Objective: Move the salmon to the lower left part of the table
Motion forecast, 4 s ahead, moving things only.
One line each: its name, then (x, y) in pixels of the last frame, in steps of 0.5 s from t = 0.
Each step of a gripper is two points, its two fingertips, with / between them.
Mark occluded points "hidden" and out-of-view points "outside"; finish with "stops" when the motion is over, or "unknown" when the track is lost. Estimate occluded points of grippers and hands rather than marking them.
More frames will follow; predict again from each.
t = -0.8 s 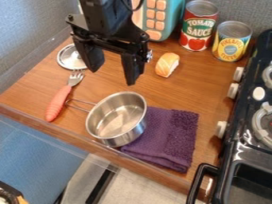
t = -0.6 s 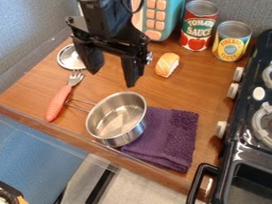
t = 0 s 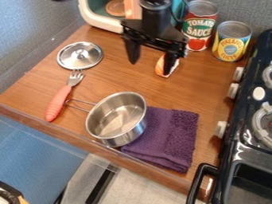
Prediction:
orange salmon sushi: (167, 65) (167, 65) (168, 65) (168, 65) (159, 54) (92, 60) (44, 73) (23, 87) (21, 95)
black robot gripper: (133, 63)/(166, 75) (153, 63)/(182, 70) (156, 65)/(180, 71) (158, 67)/(178, 72) (149, 56)/(169, 61) (82, 62)/(102, 68) (32, 73)/(50, 81) (9, 80)/(30, 90) (5, 73)/(29, 84)

